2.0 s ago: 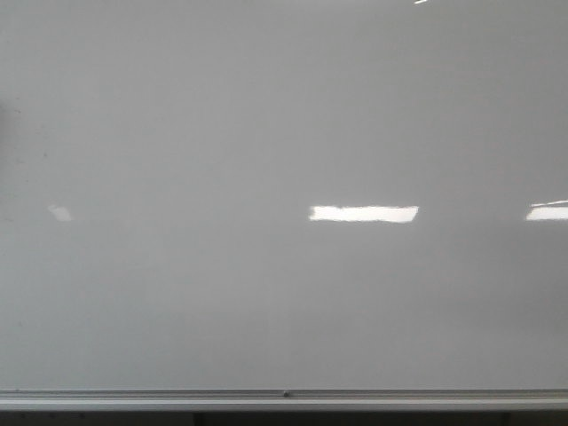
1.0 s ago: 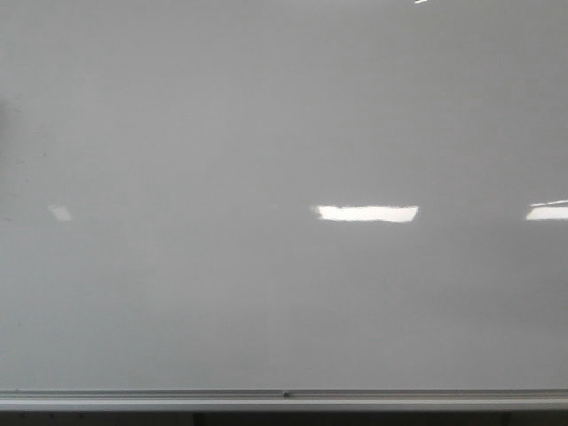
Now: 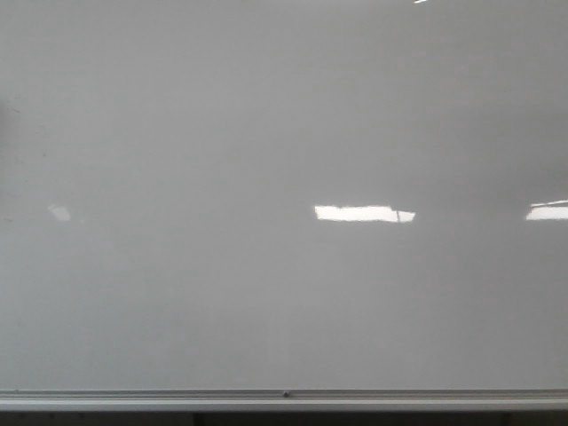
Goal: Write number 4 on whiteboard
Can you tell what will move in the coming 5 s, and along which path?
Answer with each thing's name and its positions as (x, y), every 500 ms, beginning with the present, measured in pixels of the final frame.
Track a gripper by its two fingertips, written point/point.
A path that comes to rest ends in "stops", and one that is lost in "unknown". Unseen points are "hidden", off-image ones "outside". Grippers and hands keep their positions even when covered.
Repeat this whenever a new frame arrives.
taped black whiteboard marker: hidden hidden hidden hidden hidden hidden hidden (177, 108) (179, 114) (182, 123) (184, 127)
robot's left gripper: outside outside outside outside outside outside outside (105, 130)/(109, 136) (130, 195)/(122, 205) (134, 190)/(127, 201) (137, 189)/(130, 199)
robot's right gripper: outside outside outside outside outside outside outside outside outside outside (278, 42)/(305, 43)

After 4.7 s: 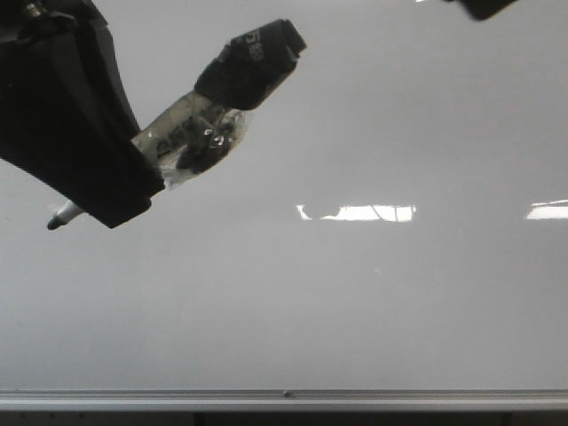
taped black whiteboard marker: (184, 127) (184, 127) (183, 127) (312, 90) (441, 53) (533, 21) (481, 27) (461, 46) (441, 97) (491, 112) (537, 84)
robot's left gripper: (135, 190)/(128, 200) (137, 188)/(130, 198) (138, 187)/(130, 197) (167, 150)/(149, 194) (166, 154)/(154, 184) (161, 167)/(161, 168) stops
robot's right gripper: outside (236, 82)/(267, 77) (235, 91)/(249, 89) (370, 88)/(378, 87) outside outside (494, 15)/(513, 17) (486, 25)/(505, 27) (463, 93)/(480, 94) (501, 91)/(518, 93) (560, 37)/outside

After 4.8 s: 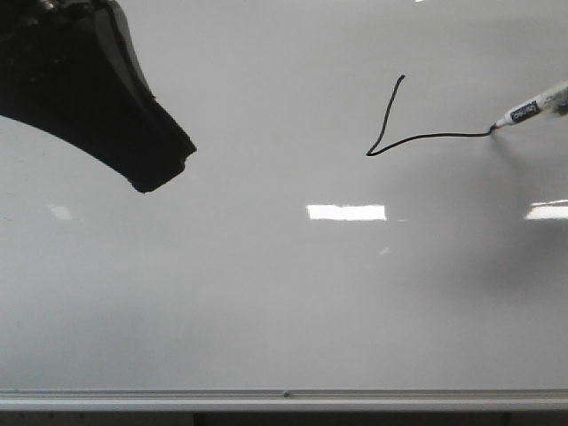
taped black whiteboard marker: (554, 99) (510, 62) (496, 126) (490, 148) (319, 76) (272, 60) (262, 57) (20, 11) hidden hidden hidden
robot's left gripper: (162, 167)/(162, 167) (162, 167)/(162, 167) (162, 167)/(162, 167) (165, 165)/(164, 166) (215, 95)/(227, 126) (224, 105)/(229, 117) (215, 114)/(217, 120) outside outside outside outside
robot's right gripper: outside (523, 30)/(541, 31) (510, 75)/(527, 78) (514, 124)/(531, 127) (378, 31)/(387, 40) (332, 13)/(344, 25) outside/(341, 6) outside outside outside outside

